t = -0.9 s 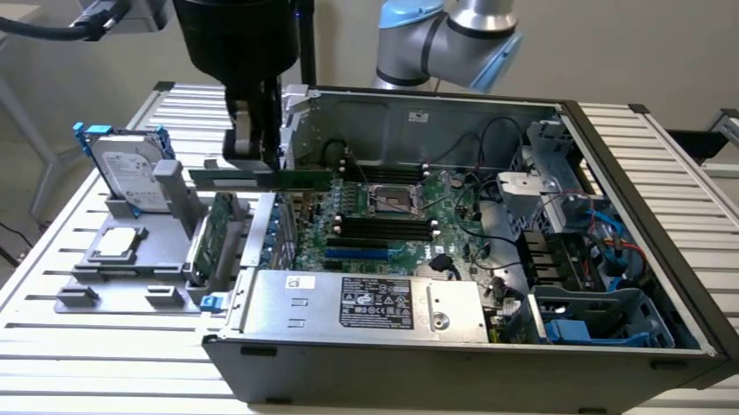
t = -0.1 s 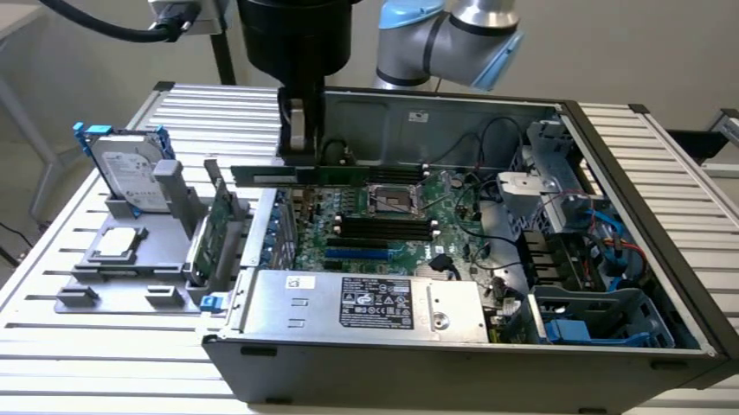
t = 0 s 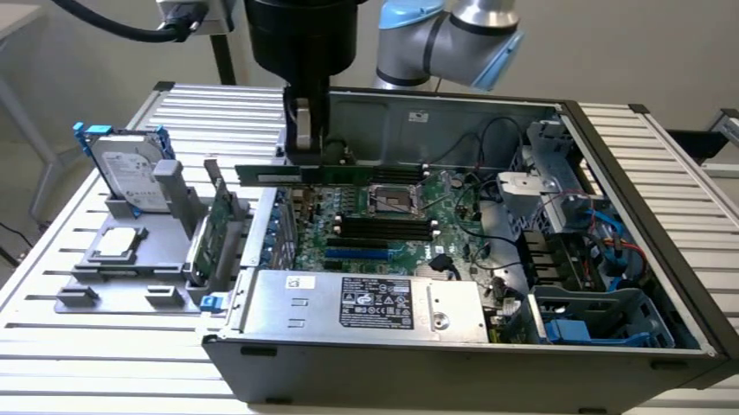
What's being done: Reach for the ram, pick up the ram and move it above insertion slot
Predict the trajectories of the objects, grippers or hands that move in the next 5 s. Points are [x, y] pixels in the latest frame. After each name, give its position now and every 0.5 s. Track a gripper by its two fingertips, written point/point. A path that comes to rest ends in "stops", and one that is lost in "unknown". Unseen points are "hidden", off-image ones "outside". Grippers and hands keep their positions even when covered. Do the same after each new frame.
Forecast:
green RAM module: [305, 175] [321, 169] [335, 163] [348, 156] [358, 150] [368, 145] [377, 144] [385, 143] [389, 143] stops
gripper: [326, 175]/[326, 178] [340, 169]/[341, 172] [353, 163]/[354, 165] [365, 157]/[365, 159] [374, 151]/[374, 153] [382, 146]/[383, 148] [390, 144]/[391, 146] [397, 144]/[398, 146] [402, 145]/[402, 147] stops

